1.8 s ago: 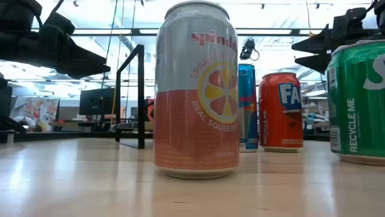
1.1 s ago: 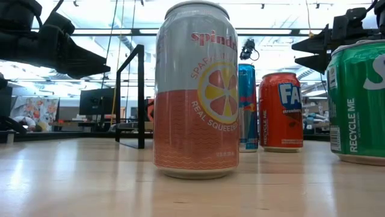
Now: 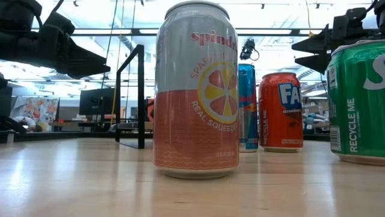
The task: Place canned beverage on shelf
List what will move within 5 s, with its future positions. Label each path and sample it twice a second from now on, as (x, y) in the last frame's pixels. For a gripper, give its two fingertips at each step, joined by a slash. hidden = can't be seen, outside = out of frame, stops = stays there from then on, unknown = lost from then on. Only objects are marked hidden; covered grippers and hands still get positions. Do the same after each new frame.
robot's left gripper: (110, 69)/(106, 61) (111, 54)/(108, 52) (111, 58)/(108, 44) (111, 57)/(108, 35) (111, 55)/(109, 33) (119, 50)/(118, 28) (131, 46)/(133, 24) (132, 41)/(134, 20) stops
robot's right gripper: (292, 48)/(295, 61) (292, 47)/(295, 61) (292, 47)/(295, 61) (296, 32)/(296, 51) (296, 27)/(292, 49) (280, 47)/(280, 61) (269, 54)/(266, 65) (278, 67)/(266, 73) (287, 83)/(267, 84) (300, 103)/(272, 103) (302, 115)/(274, 115)

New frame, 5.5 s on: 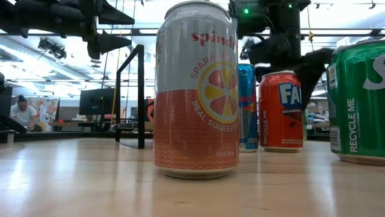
pale green can: (291, 114) (271, 103) (250, 92) hidden hidden hidden hidden hidden hidden hidden hidden
robot's left gripper: (132, 42)/(134, 21) (132, 42)/(134, 21) (132, 42)/(135, 22) (132, 43)/(135, 23) (131, 44)/(136, 25) (131, 44)/(136, 25) (131, 46)/(136, 28) stops
robot's right gripper: (301, 107)/(274, 108) (277, 89)/(255, 91) (263, 91)/(247, 90) (251, 93)/(240, 91) (240, 91)/(231, 86) (227, 92)/(220, 89) (236, 101)/(230, 100) (240, 106)/(233, 105) (238, 106)/(231, 104) (235, 105)/(226, 102) (233, 103)/(223, 98)

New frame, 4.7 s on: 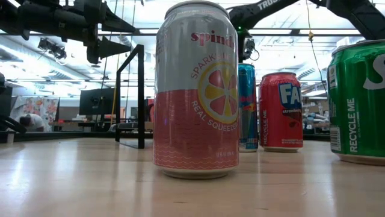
red Fanta can: (281, 112) (281, 112) (281, 112) (281, 112) (281, 112) (281, 112) (281, 112) (281, 112) (280, 112) (277, 110) (268, 99)
robot's right gripper: (235, 105)/(225, 101) (230, 102)/(220, 96) (225, 94)/(215, 88) (220, 74)/(209, 76) (245, 64)/(230, 73) (260, 41)/(244, 53) (285, 62)/(265, 71) (285, 74)/(265, 83) (286, 102)/(264, 104) (286, 106)/(266, 108) (275, 91)/(258, 94)

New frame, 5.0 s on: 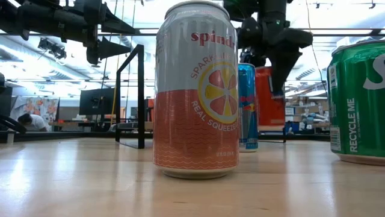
red Fanta can: (268, 99) (258, 78) (258, 97) (255, 100) (254, 102) stops
robot's right gripper: (275, 91)/(258, 94) (262, 74)/(251, 77) (262, 93)/(253, 94) (258, 95)/(250, 97) (255, 97)/(248, 99) (256, 90)/(248, 92) (253, 66)/(244, 70) (244, 29)/(225, 46) (246, 36)/(219, 49) (244, 79)/(218, 84) (244, 100)/(225, 102)

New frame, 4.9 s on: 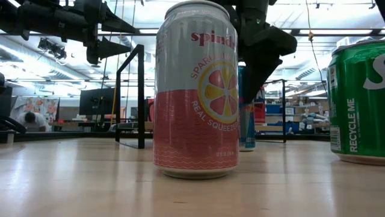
blue Red Bull can: (240, 108) (235, 86) hidden hidden hidden hidden hidden hidden hidden hidden hidden
robot's left gripper: (131, 49)/(136, 30) (131, 49)/(136, 30) (131, 49)/(136, 30) (131, 49)/(136, 31) (131, 50)/(136, 32) (131, 50)/(136, 32) (131, 51)/(136, 33) (130, 52)/(136, 34) (130, 52)/(135, 35) (130, 53)/(135, 36) (131, 32)/(135, 15)
robot's right gripper: (246, 102)/(224, 104) (242, 77)/(226, 82) (220, 73)/(210, 75) (210, 88)/(203, 86) (211, 88)/(206, 88) (211, 94)/(205, 94) (214, 95)/(207, 93) (212, 89)/(206, 87) (207, 74)/(201, 71) (201, 44)/(189, 51) (244, 3)/(222, 26)

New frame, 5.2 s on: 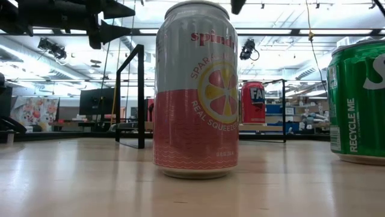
green Sprite can: (365, 102) (365, 102) (365, 102) (362, 103) (333, 102) (262, 94) (243, 92) (239, 94) (235, 96) (232, 97) (234, 100)
robot's left gripper: (131, 30)/(135, 12) (132, 31)/(134, 11) (133, 32)/(134, 11) (133, 41)/(135, 18) (137, 29)/(134, 3) (141, 22)/outside (141, 21)/outside (138, 13)/outside (137, 15)/outside stops
robot's right gripper: outside/(237, 15) (305, 11)/(267, 34) (371, 33)/(314, 60) outside/(334, 100) (345, 89)/(296, 97) (268, 85)/(245, 87) (246, 90)/(231, 88) (240, 91)/(227, 91) (237, 91)/(225, 92) (233, 95)/(221, 95) (237, 102)/(223, 100)

